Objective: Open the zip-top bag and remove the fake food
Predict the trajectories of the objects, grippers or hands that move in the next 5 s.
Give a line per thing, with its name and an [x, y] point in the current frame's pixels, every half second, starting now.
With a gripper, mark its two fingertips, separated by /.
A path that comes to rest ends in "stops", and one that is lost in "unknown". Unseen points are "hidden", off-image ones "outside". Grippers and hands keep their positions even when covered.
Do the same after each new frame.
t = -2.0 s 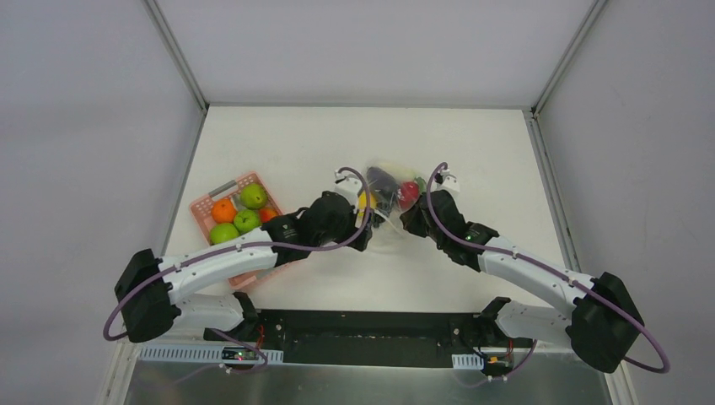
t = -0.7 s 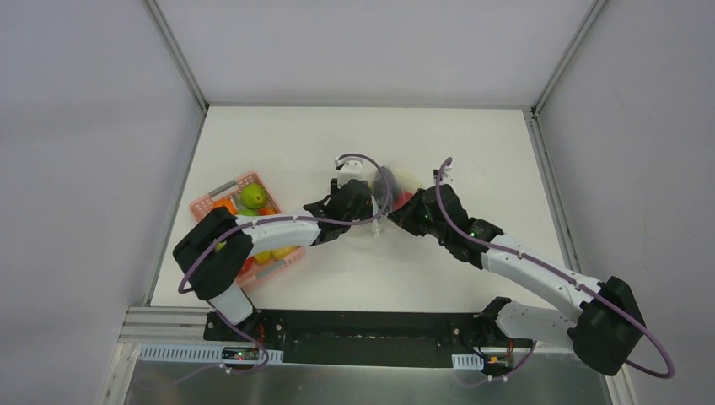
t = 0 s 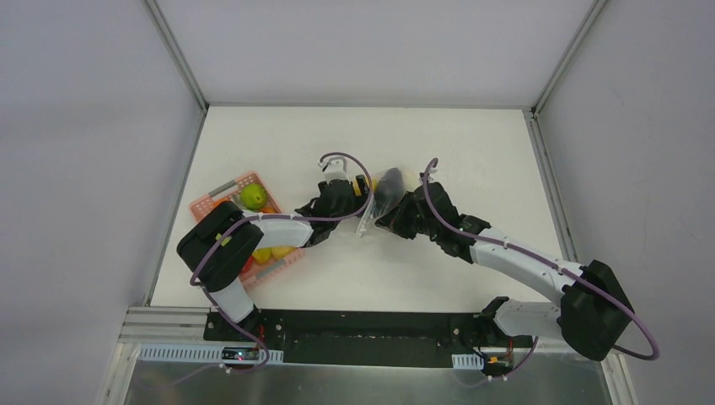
clear zip-top bag: [390, 201] [393, 202] [393, 202] [393, 202] [387, 213] [385, 219] stops
yellow lemon: [366, 187] [373, 181] [373, 181] [373, 181] [364, 182] [355, 182] [326, 183] [291, 184] [256, 195] [229, 210] [215, 214]
purple eggplant: [389, 190] [393, 189] [395, 189] [395, 189] [388, 201] [389, 209] [390, 213] stops
bunch of dark grapes: [380, 204] [380, 201] [382, 200] [382, 200] [377, 209] [377, 217] [380, 221] stops
round red fruit: hidden hidden [408, 213] [408, 213] [400, 224] [397, 233] [399, 237] stops
white radish with green leaves: [411, 194] hidden [422, 206] [422, 206] [416, 219] [415, 229] [417, 233] stops
robot's left gripper: [350, 198]/[373, 194] [361, 194]/[383, 191] [363, 193]/[384, 190] [362, 196]/[384, 193] [360, 196]/[382, 192] [361, 197]/[379, 196] [345, 198]/[367, 200] [290, 199]/[315, 199] [222, 225]/[245, 212] [214, 220]/[237, 208] [194, 221]/[222, 208]
robot's right gripper: [377, 222]/[377, 222] [369, 224]/[370, 225] [409, 158]/[420, 164] [397, 154]/[408, 160] [381, 183]/[391, 186] [387, 195]/[396, 197] [404, 199]/[414, 202] [413, 185]/[429, 191] [429, 174]/[453, 183] [435, 185]/[460, 194] [433, 187]/[457, 195]

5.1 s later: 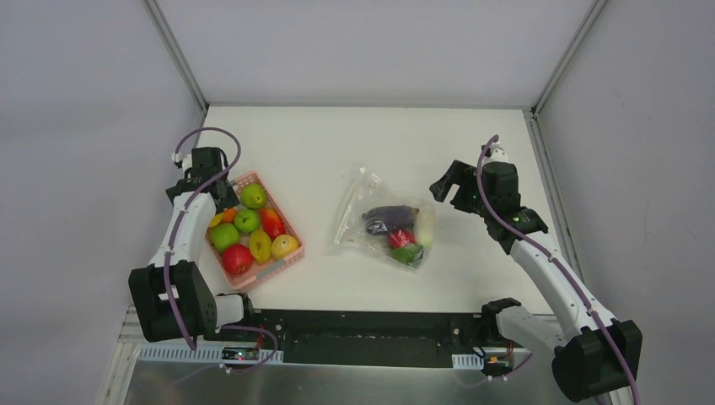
clear zip-top bag: [385, 220] [385, 220] [385, 220] [385, 220] [389, 223] [396, 228] [400, 232] [400, 232] [398, 231] [392, 230] [391, 229]
yellow lemon: [213, 215] hidden hidden [201, 203] stops
purple eggplant: [390, 217] [390, 217] [390, 217] [390, 217] [391, 218] [394, 219] [393, 222] [391, 223] [378, 224] [325, 235] [275, 242]
robot's left gripper: [191, 222]/[222, 208] [184, 217]/[217, 201] [232, 219]/[262, 207] [301, 204]/[321, 200] [344, 209]/[358, 209] [364, 228]/[379, 229] [374, 222]/[395, 224] [382, 230]/[401, 234] [368, 227]/[388, 233] [321, 233]/[345, 241] [253, 235]/[282, 233]
robot's right gripper: [433, 187]/[457, 195] [429, 190]/[454, 197] [428, 195]/[451, 205] [428, 212]/[450, 225] [424, 222]/[445, 236] [416, 223]/[435, 237] [413, 227]/[431, 241] [411, 229]/[429, 242] [413, 231]/[431, 244] stops

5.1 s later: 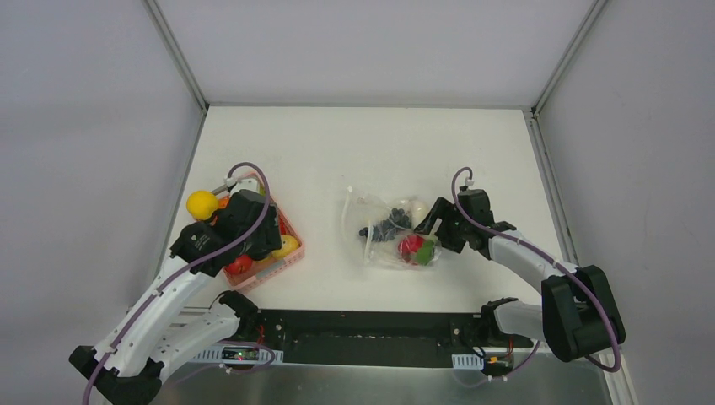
bunch of dark grapes: [385, 226] [385, 226] [385, 226] [385, 226] [385, 226] [385, 226] [386, 226] [387, 225] [385, 225] [337, 220] [289, 215]
robot's left gripper: [248, 240]/[276, 237] [247, 251]/[275, 249] [243, 249]/[278, 247] [278, 230]/[309, 229] [337, 215]/[357, 216] [358, 226]/[373, 230] [362, 225]/[381, 231] [370, 229]/[389, 235] [381, 234]/[382, 234] [362, 232]/[363, 233] [313, 221]/[315, 222]

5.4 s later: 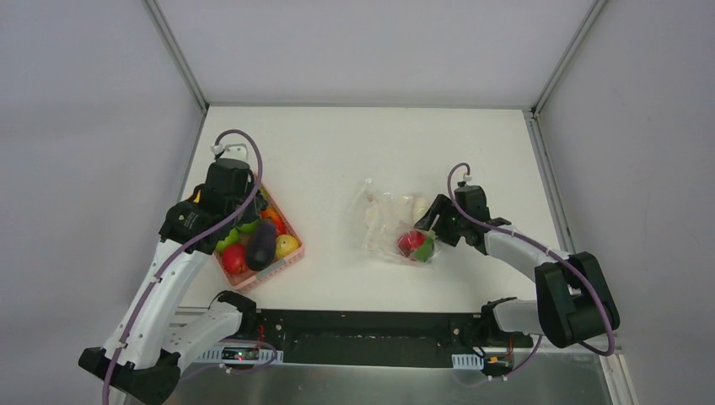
bunch of dark grapes: [248, 211] [238, 231] [235, 243] [235, 245] [235, 246] hidden hidden hidden hidden hidden hidden
round red fruit: [412, 243] [412, 243] [413, 244] [415, 246] [417, 248] [414, 247] [400, 239] [381, 221] [380, 215] [384, 209] [388, 208]
robot's left gripper: [248, 207]/[250, 207] [227, 227]/[231, 225] [223, 221]/[250, 213] [297, 212]/[317, 210] [357, 205]/[368, 205] [374, 225]/[383, 224] [364, 237]/[375, 234] [360, 239]/[375, 233] [363, 229]/[384, 222] [366, 218]/[388, 210] [369, 217]/[391, 209]
robot's right gripper: [418, 225]/[433, 235] [418, 225]/[434, 234] [420, 227]/[437, 236] [426, 230]/[444, 240] [432, 229]/[450, 239] [439, 237]/[443, 240] [432, 215]/[432, 215] [435, 232]/[435, 232] [434, 237]/[434, 237] [431, 239]/[431, 239] [432, 202]/[445, 208]

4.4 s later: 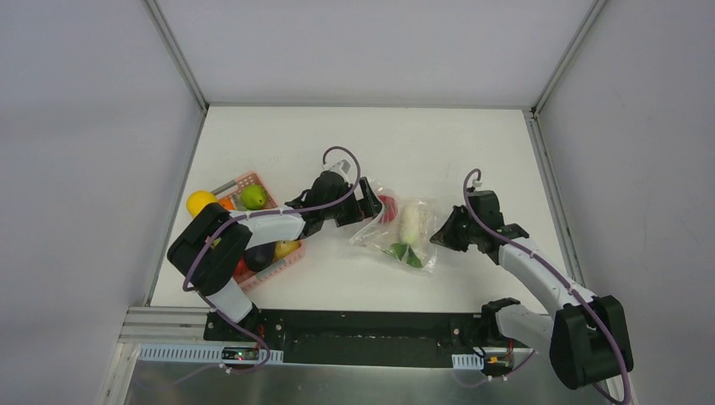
clear zip-top bag: [398, 228] [404, 225] [409, 221] [413, 217] [412, 221] [408, 225] [406, 226] [406, 224] [405, 224] [404, 225] [402, 230]
white radish with green leaves: [409, 232] [417, 228] [422, 221] [427, 213] [430, 218] [430, 224] [429, 226] [429, 226] [430, 227] [428, 229] [423, 236]
robot's right gripper: [432, 239]/[432, 239] [432, 219]/[443, 224] [429, 181]/[448, 189] [430, 175]/[447, 180] [396, 192]/[407, 195] [396, 216]/[402, 219] [400, 214]/[401, 214] [394, 182]/[406, 187] [393, 210]/[404, 214] [395, 213]/[395, 213] [396, 207]/[396, 207]

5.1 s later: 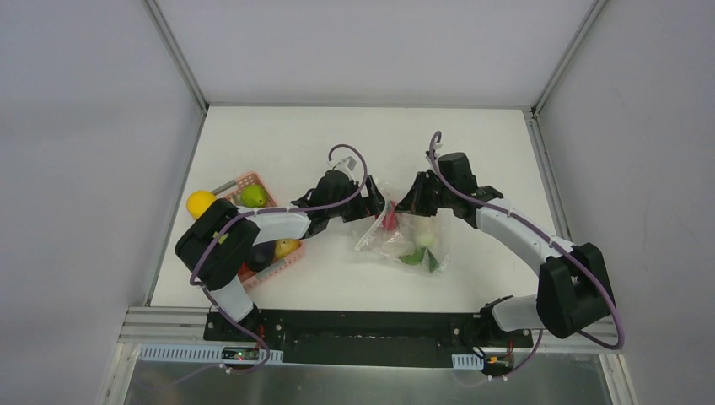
clear zip-top bag: [402, 230] [404, 231] [407, 231] [416, 226] [420, 227] stops
round red fruit: [387, 216] [388, 214] [387, 212] [356, 209] [266, 198] hidden hidden hidden [232, 198] stops
white radish with green leaves: [422, 237] [425, 237] [429, 237] [443, 238] [446, 239] stops
robot's left gripper: [371, 212]/[392, 206] [379, 217]/[400, 211] [380, 220]/[397, 216] [343, 214]/[364, 214] [246, 210]/[270, 201] [226, 213]/[250, 199] [226, 212]/[255, 196] [266, 209]/[295, 200] [328, 211]/[352, 208] [369, 205]/[381, 204] [395, 216]/[404, 217]
robot's right gripper: [397, 209]/[397, 209] [400, 214]/[400, 214] [403, 213]/[403, 213] [413, 211]/[413, 211] [415, 213]/[415, 213] [417, 216]/[417, 216] [418, 216]/[418, 216] [415, 202]/[433, 208] [460, 195]/[480, 209] [463, 214]/[481, 230] [457, 216]/[474, 231]

